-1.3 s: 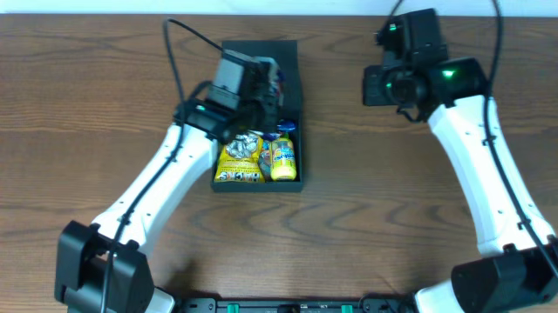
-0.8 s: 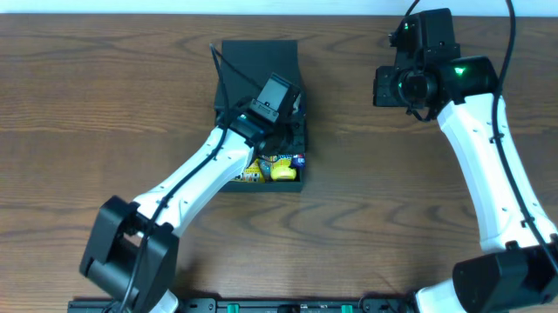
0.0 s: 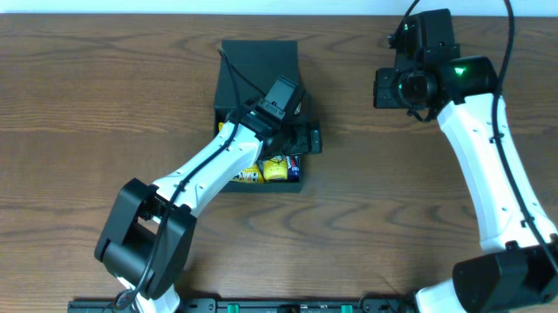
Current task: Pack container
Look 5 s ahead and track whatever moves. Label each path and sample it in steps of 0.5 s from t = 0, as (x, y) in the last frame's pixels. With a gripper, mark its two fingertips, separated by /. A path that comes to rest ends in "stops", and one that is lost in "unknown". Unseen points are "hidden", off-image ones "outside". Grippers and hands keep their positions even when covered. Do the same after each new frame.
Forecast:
dark green box with hinged lid: (258, 116) (258, 116) (258, 116) (258, 116) (258, 113) (258, 104) (257, 111) (256, 140) (256, 148) stops
robot's left gripper: (287, 148)/(322, 146) (252, 102)/(291, 101) (189, 82)/(190, 82) (204, 93)/(204, 93) (221, 83)/(221, 82) (229, 45)/(230, 45) (226, 36)/(226, 36) (217, 60)/(218, 60) (200, 96)/(201, 96) (195, 126)/(195, 126) (194, 207)/(195, 208)
robot's right gripper: (386, 90)/(386, 90) (379, 96)/(379, 96) (334, 105)/(334, 105) (312, 108)/(312, 108) (296, 100)/(296, 100) (292, 61)/(292, 61) (278, 51)/(278, 51) (285, 43)/(285, 43) (333, 78)/(333, 78) (351, 104)/(351, 104) (334, 183)/(334, 183)

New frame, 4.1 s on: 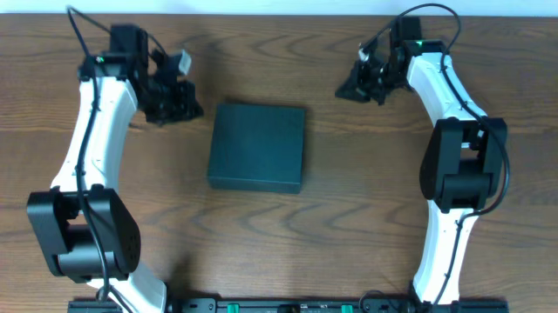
robot's left gripper: (202, 110)/(203, 110) (185, 127)/(186, 127) (195, 220)/(199, 222) (175, 219)/(213, 231) (155, 204)/(199, 215) (141, 189)/(185, 193) stops
robot's right gripper: (337, 93)/(337, 93) (361, 90)/(361, 90) (340, 213)/(340, 213) (324, 226)/(365, 223) (324, 226)/(364, 224) (323, 226)/(364, 224) (324, 227)/(364, 225) (324, 227)/(364, 225) (349, 208)/(393, 192) (351, 224)/(392, 204) (347, 228)/(386, 207)

